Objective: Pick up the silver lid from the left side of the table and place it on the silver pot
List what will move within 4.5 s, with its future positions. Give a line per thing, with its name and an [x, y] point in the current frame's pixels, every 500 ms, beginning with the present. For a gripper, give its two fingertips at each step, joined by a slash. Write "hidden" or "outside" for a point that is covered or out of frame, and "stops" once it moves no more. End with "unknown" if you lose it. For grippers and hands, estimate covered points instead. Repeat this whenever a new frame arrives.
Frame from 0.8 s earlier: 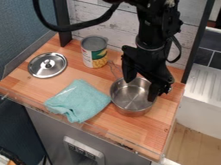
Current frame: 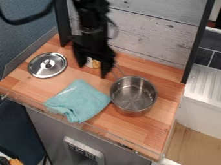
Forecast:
silver lid: [47, 65] [47, 65] [47, 65] [47, 65] [47, 67] [68, 62] [105, 49] [114, 63] [123, 77] [131, 90]
black robot gripper: [81, 66]/[103, 77] [42, 65]/[62, 73] [32, 63]/[52, 68] [36, 64]/[50, 67] [42, 67]/[50, 69] [64, 63]/[73, 66] [102, 53]/[113, 58] [110, 66]/[120, 70] [118, 79]/[128, 82] [126, 91]/[135, 94]

